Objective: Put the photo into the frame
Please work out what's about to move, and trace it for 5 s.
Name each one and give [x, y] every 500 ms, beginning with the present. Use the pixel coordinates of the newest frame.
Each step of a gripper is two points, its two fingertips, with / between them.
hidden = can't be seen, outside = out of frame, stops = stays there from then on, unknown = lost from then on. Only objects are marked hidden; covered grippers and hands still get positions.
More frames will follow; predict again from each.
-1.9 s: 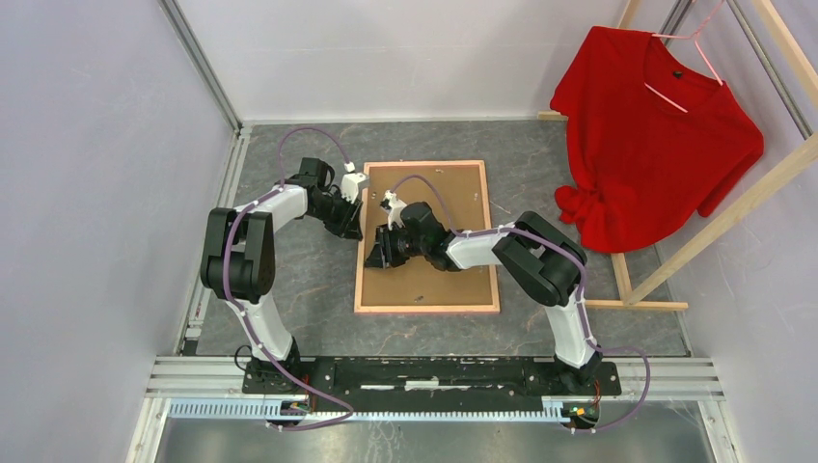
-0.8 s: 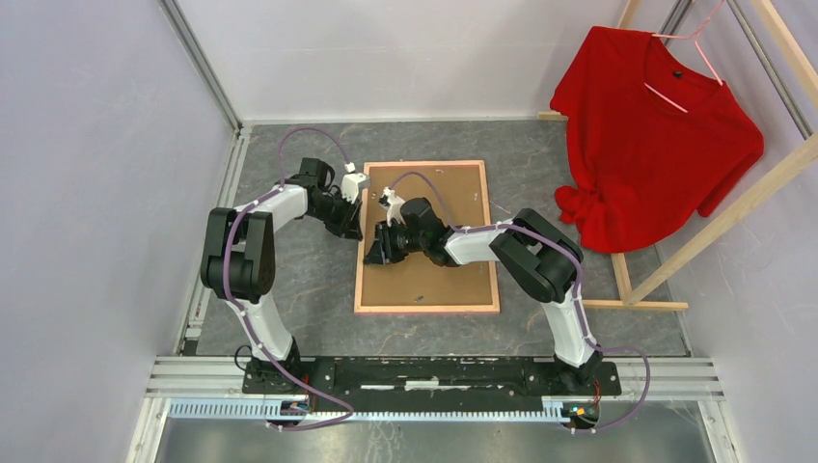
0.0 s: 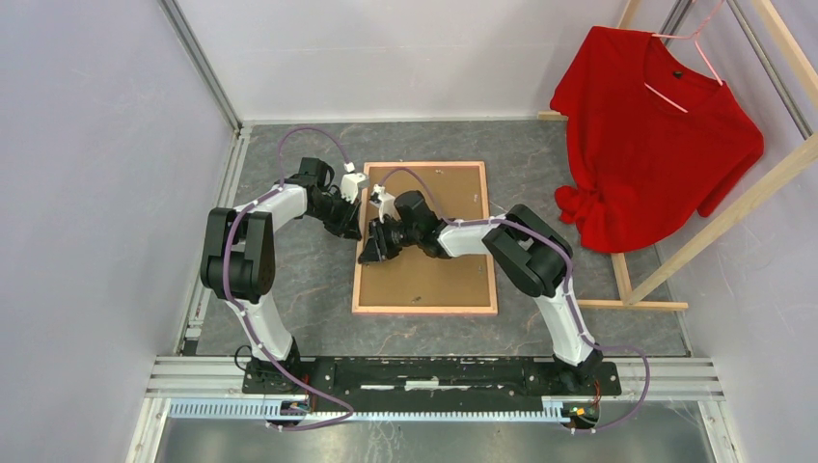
robot's left gripper: [359, 236]/[361, 238] [359, 236]/[361, 238] [359, 236]/[361, 238] [354, 224]/[355, 225] [360, 211]/[362, 211] [362, 211]/[363, 211] stops
robot's right gripper: [359, 261]/[363, 259] [365, 258]/[370, 255] [361, 263]/[365, 260] [381, 220]/[391, 217] [377, 190]/[389, 189] [370, 191]/[381, 190] [368, 194]/[379, 194] stops

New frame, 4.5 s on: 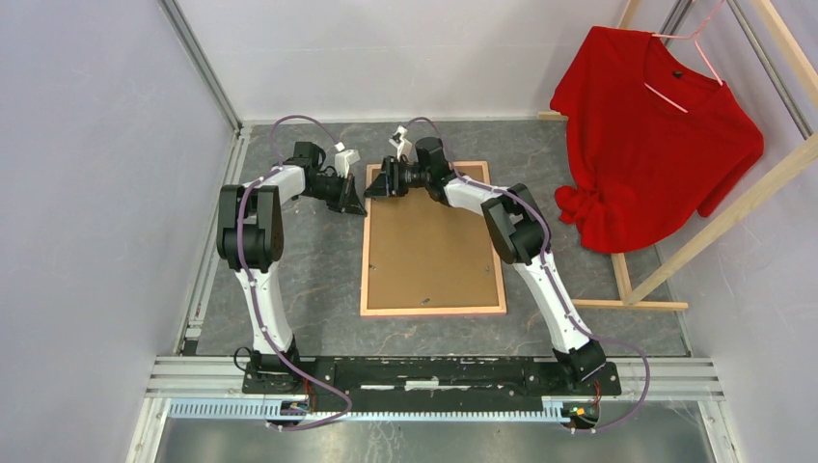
wooden picture frame with brown backing: [431, 238] [432, 238] [434, 239] [435, 239] [435, 239] [435, 239] [425, 233] [411, 227] [410, 226] [410, 226] [416, 230]
robot's left gripper: [366, 214]/[367, 214] [367, 215]/[368, 215] [369, 216]/[370, 216] [369, 216]/[370, 216] [365, 218]/[366, 219] [352, 252]/[354, 254] [361, 263]/[363, 266] [376, 286]/[381, 308] [333, 208]/[345, 226] [298, 204]/[310, 208] [315, 230]/[324, 237]
robot's right gripper: [364, 196]/[371, 196] [365, 199]/[374, 196] [372, 199]/[381, 196] [368, 204]/[376, 201] [379, 191]/[395, 188] [477, 189]/[504, 195] [450, 186]/[475, 192] [401, 168]/[426, 170] [470, 196]/[500, 201] [474, 259]/[500, 265] [474, 235]/[499, 243]

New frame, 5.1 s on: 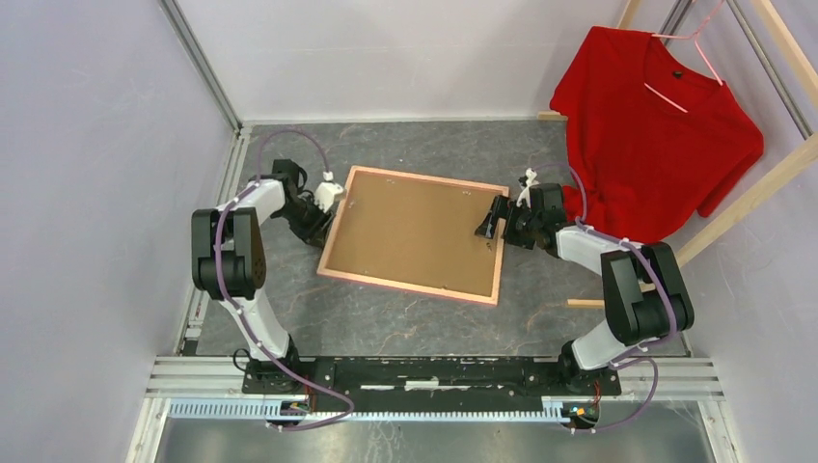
wooden picture frame with brown backing: [418, 231] [424, 243] [424, 243] [425, 243] [431, 246] [431, 246] [431, 246] [431, 246] [430, 245] [419, 231] [417, 231]
robot's left gripper: [317, 240]/[325, 247] [315, 253]/[324, 263] [336, 236]/[342, 238] [339, 238]/[340, 238] [344, 243]/[345, 243] [345, 243]/[345, 243] [344, 243]/[345, 243] [336, 246]/[337, 247] [336, 264]/[338, 266] [346, 288]/[349, 292] [344, 286]/[350, 301]
robot's right gripper: [476, 232]/[502, 239] [488, 208]/[516, 215] [397, 211]/[420, 209] [351, 222]/[369, 221] [345, 227]/[361, 227] [341, 227]/[355, 227] [340, 226]/[354, 227] [416, 192]/[439, 195] [498, 228]/[527, 237] [453, 177]/[481, 182] [462, 173]/[491, 178]

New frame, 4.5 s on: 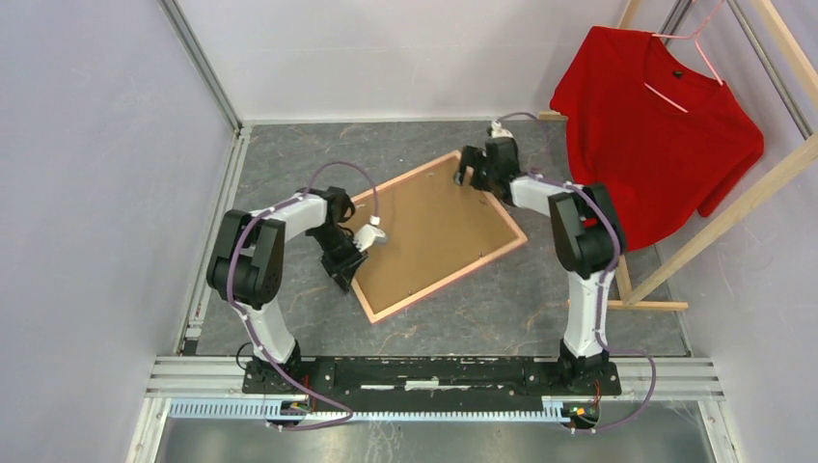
robot's left gripper: [346, 287]/[349, 291] [344, 288]/[351, 302] [308, 202]/[315, 206] [323, 227]/[328, 230] [341, 268]/[345, 272] [340, 255]/[346, 258] [347, 259]/[350, 261] stops
robot's right gripper: [455, 178]/[483, 183] [461, 172]/[490, 177] [479, 235]/[508, 241] [468, 249]/[492, 258] [463, 213]/[490, 220] [425, 215]/[450, 214] [365, 275]/[386, 266] [346, 285]/[365, 275] [342, 282]/[361, 273] stops

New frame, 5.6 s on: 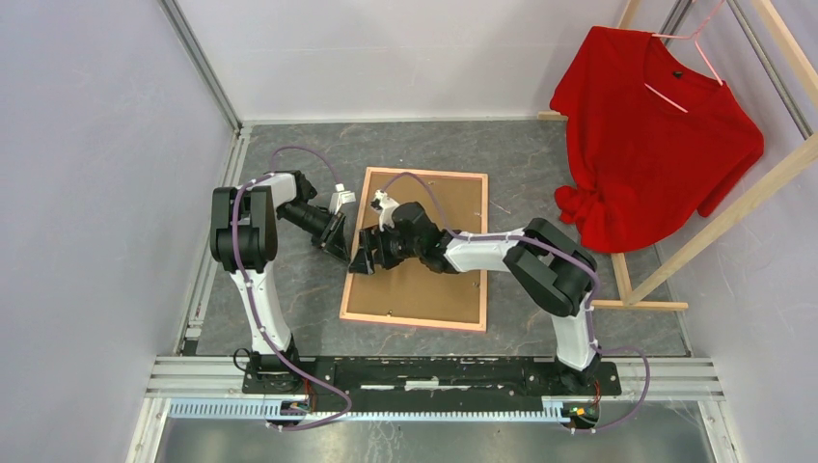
robot's left gripper: [348, 260]/[350, 261] [348, 260]/[350, 261] [348, 260]/[350, 261] [346, 251]/[349, 252] [352, 221]/[357, 221] [358, 222]/[360, 222] [368, 230]/[369, 229] stops
robot's right gripper: [350, 270]/[370, 261] [346, 281]/[365, 271] [338, 278]/[357, 269] [349, 269]/[369, 261] [374, 195]/[396, 193] [366, 197]/[385, 197] [360, 200]/[378, 201] [370, 202]/[388, 203] stops

